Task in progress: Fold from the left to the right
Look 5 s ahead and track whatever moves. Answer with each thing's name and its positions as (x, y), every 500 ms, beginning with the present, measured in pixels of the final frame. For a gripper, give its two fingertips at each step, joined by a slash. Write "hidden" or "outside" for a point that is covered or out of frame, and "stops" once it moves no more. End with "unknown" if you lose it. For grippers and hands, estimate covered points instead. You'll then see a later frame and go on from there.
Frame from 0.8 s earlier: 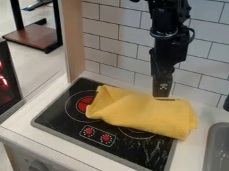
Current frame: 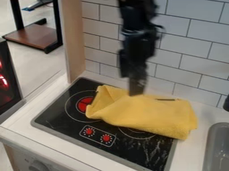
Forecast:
yellow cloth: (143, 112) (143, 112) (143, 112) (143, 112) (143, 111) (142, 111) (138, 110) (119, 103) (122, 98) (141, 101) (149, 106)
black robot gripper: (124, 77)/(136, 95) (83, 71)/(101, 84) (77, 83)/(95, 94) (78, 93)/(95, 103) (81, 97)/(94, 104) (86, 101)/(93, 104) (86, 101)/(89, 102) (74, 83)/(78, 85) (95, 70)/(99, 71) (130, 79)/(134, 80) (146, 101)/(150, 102)

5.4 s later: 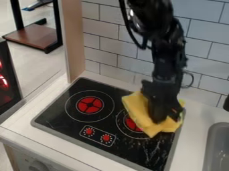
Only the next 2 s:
yellow cloth: (153, 110) (153, 111) (148, 112) (147, 111) (146, 110)
black robot gripper: (155, 122)/(159, 123) (156, 123)/(159, 125) (143, 117)/(159, 134) (139, 100)/(157, 117) (135, 84)/(155, 101)

